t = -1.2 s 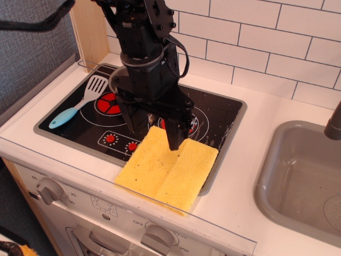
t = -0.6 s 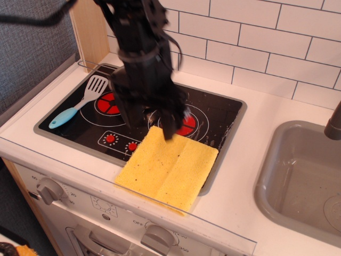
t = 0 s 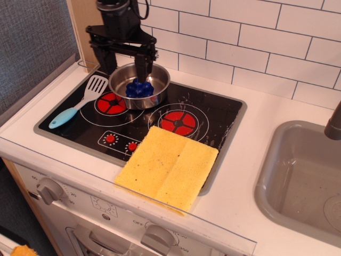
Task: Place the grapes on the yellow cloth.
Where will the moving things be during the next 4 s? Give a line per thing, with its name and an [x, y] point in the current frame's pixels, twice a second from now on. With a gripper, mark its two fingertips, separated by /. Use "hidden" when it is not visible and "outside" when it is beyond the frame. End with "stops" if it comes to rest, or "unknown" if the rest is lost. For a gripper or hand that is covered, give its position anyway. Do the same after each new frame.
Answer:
blue toy grapes: [140, 89] [138, 89] [130, 88] [145, 63] [183, 100] [173, 150] [167, 180] stops
small steel pot: [139, 86] [138, 86] [131, 85] stops
black robot gripper: [110, 74]/[142, 81] [114, 85]/[143, 91] [116, 92]/[140, 96] [129, 65]/[152, 71] [163, 104]/[190, 114] [152, 145]/[182, 161] [136, 162]/[172, 183] [116, 147]/[160, 169] [112, 147]/[153, 164]

